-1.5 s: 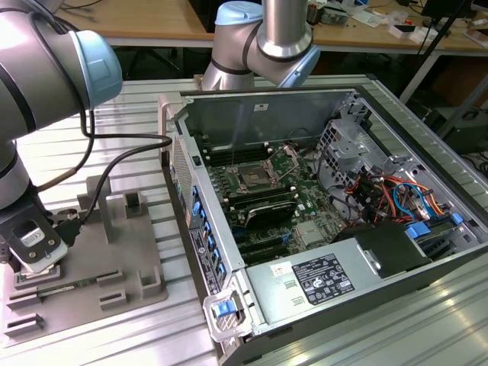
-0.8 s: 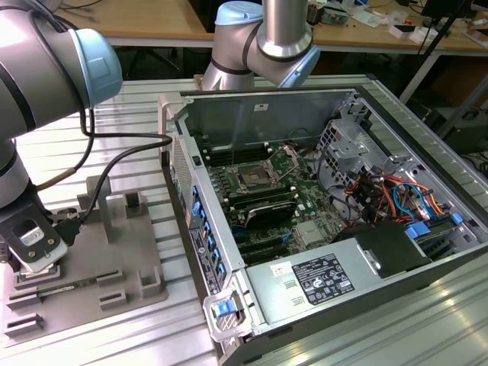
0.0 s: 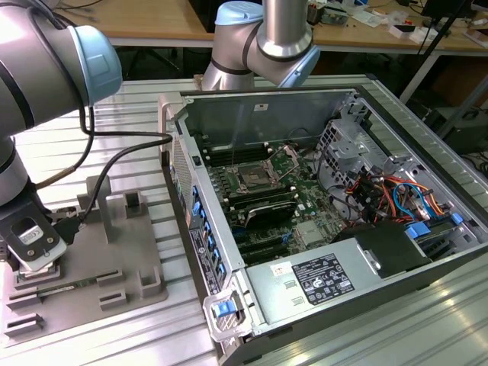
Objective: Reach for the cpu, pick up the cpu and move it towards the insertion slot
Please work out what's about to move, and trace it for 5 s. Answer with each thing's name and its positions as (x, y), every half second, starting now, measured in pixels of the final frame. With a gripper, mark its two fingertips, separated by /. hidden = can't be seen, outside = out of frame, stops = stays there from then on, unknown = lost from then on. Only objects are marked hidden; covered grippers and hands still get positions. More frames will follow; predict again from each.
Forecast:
silver square CPU: (35, 261) (35, 260) (34, 258) (33, 257) (33, 256) (32, 255) (31, 254) (30, 254) (30, 253) (28, 251) (27, 249)
gripper: (57, 257)/(23, 265) (57, 256)/(22, 264) (56, 255)/(22, 263) (55, 254)/(21, 262) (55, 252)/(20, 260) (54, 251)/(19, 259) (53, 250)/(18, 258) (53, 250)/(17, 258) (53, 250)/(17, 258) (52, 248)/(16, 256) (51, 246)/(14, 254)

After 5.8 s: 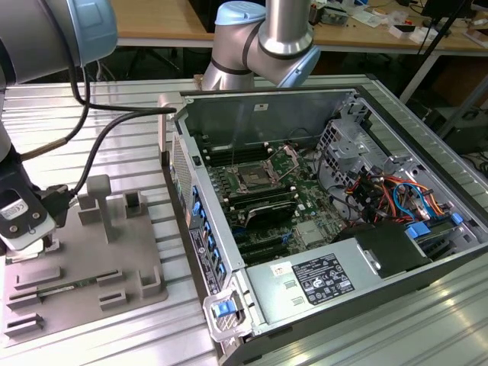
silver square CPU: (24, 245) (23, 243) (22, 241) (20, 239) (19, 237) (19, 236) (18, 236) (16, 232) stops
gripper: (49, 243)/(11, 251) (47, 241)/(9, 249) (46, 238)/(7, 246) (44, 236)/(5, 244) (43, 234)/(3, 242) (43, 234)/(3, 242) (42, 233)/(3, 241) (41, 231)/(1, 239) stops

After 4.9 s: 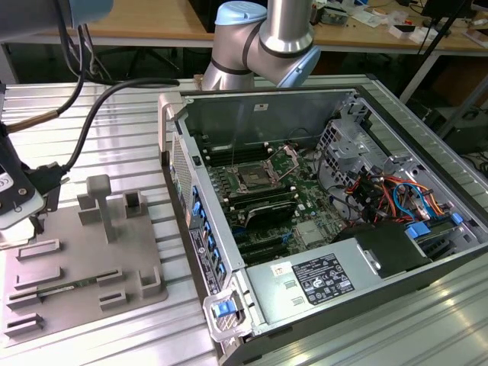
silver square CPU: (14, 230) (14, 229) (13, 228) (13, 227) (12, 226) (11, 225) (11, 224) (10, 223) (10, 221) stops
gripper: (40, 229)/outside (39, 229)/outside (39, 228)/outside (38, 227)/outside (38, 226)/outside (37, 225)/outside (36, 224)/outside (36, 223)/outside stops

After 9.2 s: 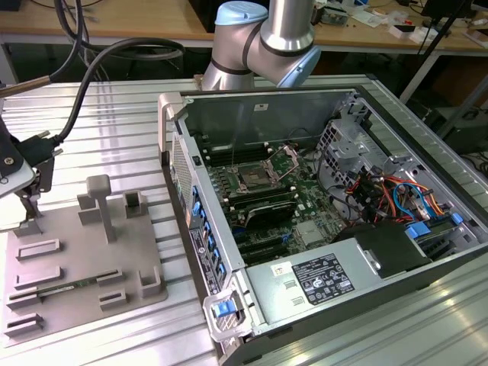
silver square CPU: (6, 211) (8, 210) (10, 209) (11, 208) (11, 207) (10, 206) (10, 205) (12, 205) (14, 204) stops
gripper: (33, 214)/outside (34, 213)/outside (37, 213)/outside (38, 212)/outside (39, 212)/outside (38, 211)/outside (37, 209)/outside (38, 209)/outside (41, 209)/outside stops

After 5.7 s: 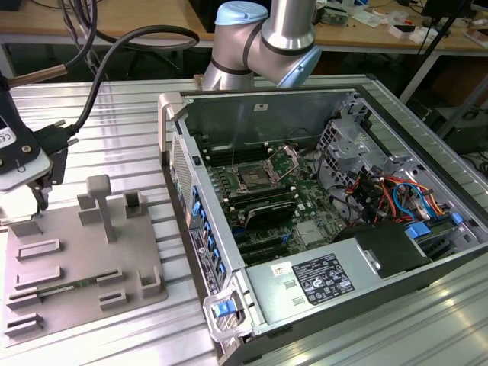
silver square CPU: (17, 203) (15, 201) (18, 201) (22, 201) (23, 201) (24, 200) (27, 200) (27, 200) (26, 198) (25, 196) (24, 194)
gripper: (43, 207)/outside (43, 205)/outside (43, 205)/outside (49, 204)/(5, 212) (49, 204)/(6, 211) (51, 204)/(8, 211) (53, 203)/(10, 211) (53, 203)/(10, 211) (53, 203)/(9, 210) (51, 199)/(7, 207) (51, 198)/(6, 206)

